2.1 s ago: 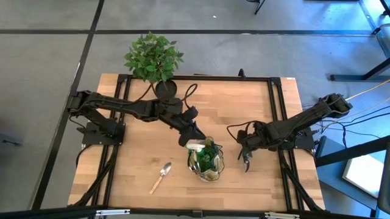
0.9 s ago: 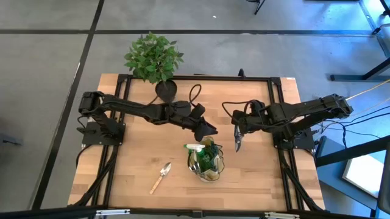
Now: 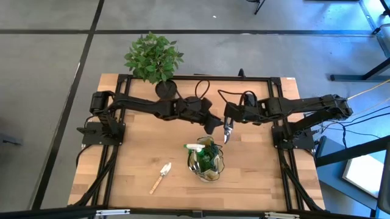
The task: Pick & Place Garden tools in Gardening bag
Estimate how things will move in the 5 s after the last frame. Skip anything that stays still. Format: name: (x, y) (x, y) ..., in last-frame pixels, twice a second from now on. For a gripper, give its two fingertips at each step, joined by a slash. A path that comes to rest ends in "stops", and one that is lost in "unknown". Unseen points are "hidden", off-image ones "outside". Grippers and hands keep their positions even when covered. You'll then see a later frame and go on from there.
green-handled pruning shears: (230, 125) (229, 124) (228, 123) (226, 122) (223, 122) (218, 123) (212, 126) (206, 130) (203, 135) (214, 149) (225, 160)
robot's left gripper: (221, 121)/(223, 124) (221, 119)/(225, 122) (225, 120)/(228, 123) (226, 118)/(229, 121) (228, 121)/(229, 122) (225, 120)/(226, 122) (224, 116)/(225, 117) (214, 122)/(216, 123) (211, 128)/(212, 129) (232, 142)/(234, 144) (232, 156)/(234, 158)
robot's right gripper: (232, 113)/(233, 114) (231, 112)/(232, 113) (229, 112)/(231, 112) (228, 111)/(229, 112) (226, 110)/(227, 111) (224, 112)/(230, 112) (226, 136)/(228, 131) (255, 171)/(250, 164) (269, 185)/(262, 177) (271, 175)/(264, 167) (260, 159)/(252, 155)

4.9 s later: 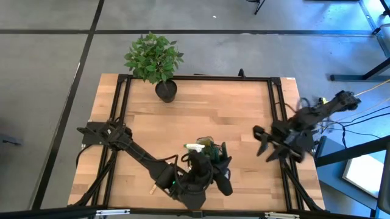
green-handled pruning shears: (222, 159) (232, 162) (236, 161) (240, 158) (243, 156) (243, 156) (244, 156) (247, 161) (244, 162) (231, 157) (221, 152)
robot's left gripper: (228, 154)/(230, 155) (240, 162)/(242, 164) (241, 156)/(243, 158) (245, 154)/(247, 156) (249, 150)/(251, 152) (249, 148)/(251, 151) (250, 151)/(252, 153) (236, 161)/(242, 168) (223, 171)/(228, 176) (214, 167)/(217, 171) (201, 166)/(205, 169)
robot's right gripper: (266, 162)/(258, 157) (256, 154)/(248, 150) (248, 159)/(240, 153) (249, 156)/(235, 147) (249, 156)/(234, 146) (243, 152)/(235, 146) (239, 149)/(237, 147) (243, 156)/(241, 155) (240, 159)/(238, 158) (224, 151)/(221, 150) (214, 151)/(213, 150)

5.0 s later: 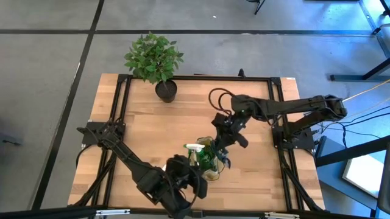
robot's left gripper: (201, 166)/(205, 169) (190, 150)/(194, 152) (192, 137)/(195, 140) (190, 125)/(191, 126) (188, 113)/(189, 114) (168, 96)/(169, 97) (163, 101)/(164, 102) stops
robot's right gripper: (214, 151)/(213, 150) (218, 138)/(218, 136) (221, 139)/(223, 137) (218, 150)/(220, 148) (217, 149)/(220, 148) (214, 144)/(216, 143) (211, 142)/(214, 141) (212, 141)/(215, 140) (211, 136)/(214, 135) (214, 140)/(216, 139) (213, 144)/(216, 144)

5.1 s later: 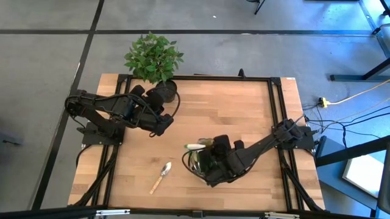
robot's left gripper: (163, 100)/(164, 101) (163, 101)/(164, 102) (163, 102)/(164, 103) (163, 103)/(164, 104) (154, 140)/(155, 142) (184, 171)/(184, 173) (207, 166)/(207, 167) (222, 163)/(222, 163) (219, 155)/(220, 158) (203, 149)/(204, 151) (198, 151)/(199, 153)
robot's right gripper: (213, 145)/(216, 144) (215, 147)/(217, 146) (214, 143)/(216, 142) (213, 140)/(215, 139) (213, 140)/(215, 139) (214, 136)/(217, 135) (222, 136)/(224, 135) (228, 147)/(230, 145) (230, 150)/(232, 147) (229, 150)/(231, 148) (221, 176)/(222, 173)

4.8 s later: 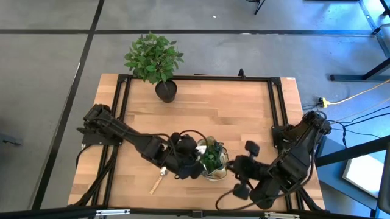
robot's left gripper: (199, 151)/(200, 153) (198, 153)/(199, 155) (195, 154)/(197, 156) (195, 153)/(197, 155) (195, 150)/(197, 152) (194, 150)/(195, 152) (190, 152)/(192, 154) (188, 155)/(190, 157) stops
robot's right gripper: (226, 166)/(227, 163) (220, 171)/(221, 168) (215, 181)/(216, 177) (238, 149)/(240, 147) (236, 140)/(239, 139) (227, 141)/(229, 140) (225, 141)/(227, 140) (228, 141)/(230, 139) (228, 144)/(230, 143) (227, 148)/(229, 147) (228, 148)/(230, 147)

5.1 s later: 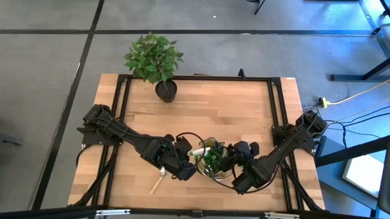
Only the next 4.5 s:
robot's left gripper: (187, 154)/(189, 156) (188, 154)/(189, 156) (188, 153)/(189, 155) (188, 153)/(189, 156) (188, 153)/(189, 155) (188, 152)/(190, 154) (185, 149)/(187, 151) (170, 163)/(171, 166) (154, 179)/(155, 181) (157, 181)/(158, 183)
robot's right gripper: (228, 148)/(230, 147) (227, 149)/(229, 148) (226, 149)/(228, 148) (225, 149)/(227, 148) (225, 152)/(230, 149) (224, 148)/(233, 142) (223, 143)/(231, 135) (218, 165)/(222, 153) (211, 160)/(217, 153) (208, 154)/(214, 147)

